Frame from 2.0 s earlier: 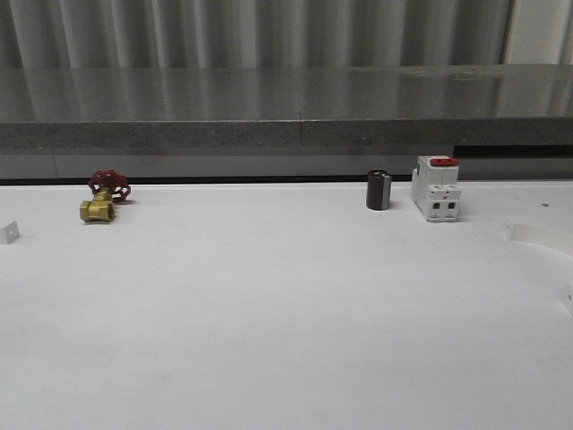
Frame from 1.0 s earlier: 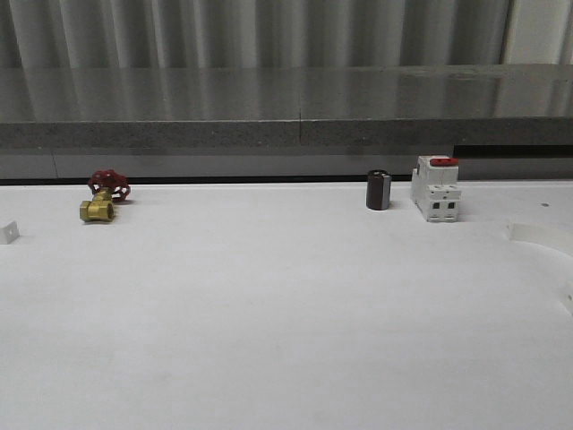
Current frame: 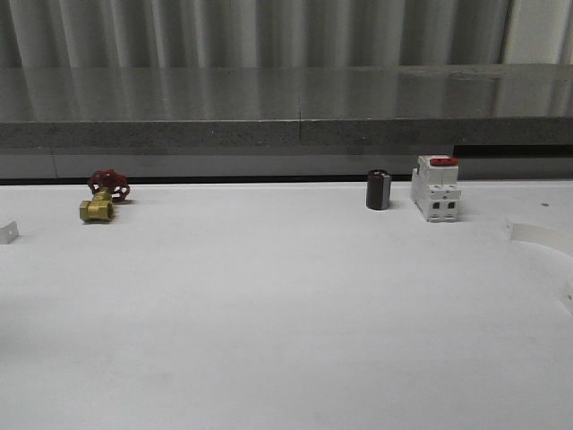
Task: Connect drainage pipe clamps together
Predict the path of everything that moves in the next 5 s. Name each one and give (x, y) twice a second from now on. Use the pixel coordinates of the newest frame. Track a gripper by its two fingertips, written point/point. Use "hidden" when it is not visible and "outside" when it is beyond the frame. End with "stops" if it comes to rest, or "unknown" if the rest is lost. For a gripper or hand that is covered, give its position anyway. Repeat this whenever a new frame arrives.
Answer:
white half-ring pipe clamp: (7, 234) (7, 234) (7, 234) (6, 226) (34, 170) (141, 216) (220, 255) (221, 262) (222, 268) stops
robot's left gripper: outside outside outside outside outside (102, 213)/(119, 214) (185, 257)/(200, 258) (173, 260)/(214, 261) (177, 151)/(186, 151) (15, 90)/(15, 90) outside

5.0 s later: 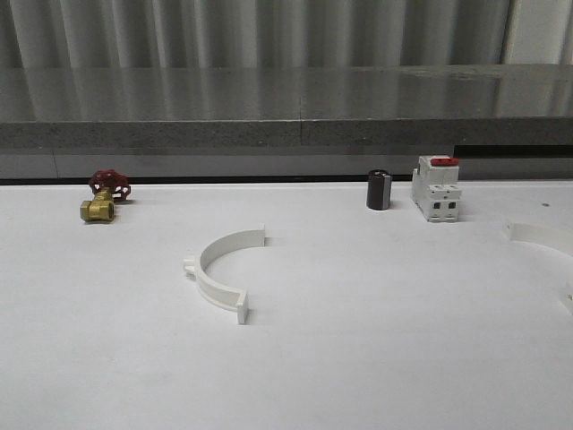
white half-ring pipe clamp: (553, 256) (553, 256) (553, 256) (553, 256) (553, 256) (553, 256) (538, 252) (458, 246) (382, 250) (319, 257) (305, 269)
robot's right gripper: outside outside outside outside outside outside outside (468, 251)/(493, 254) (381, 216)/(404, 220) (332, 260)/(352, 262) (326, 272)/(347, 275)

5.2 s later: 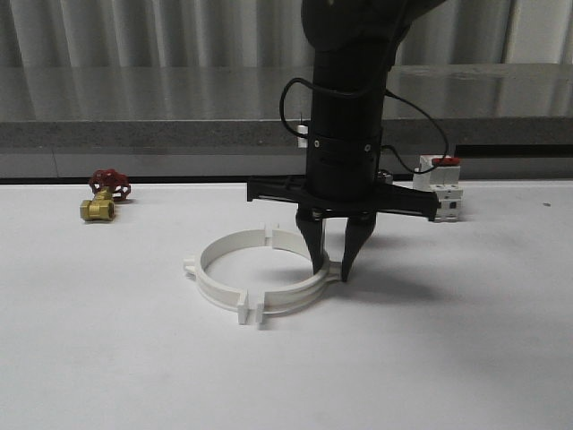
robot's right gripper: (323, 274)/(344, 277) (301, 268)/(351, 276) (334, 191)/(347, 189) (520, 127)/(520, 127) outside outside outside outside outside stops

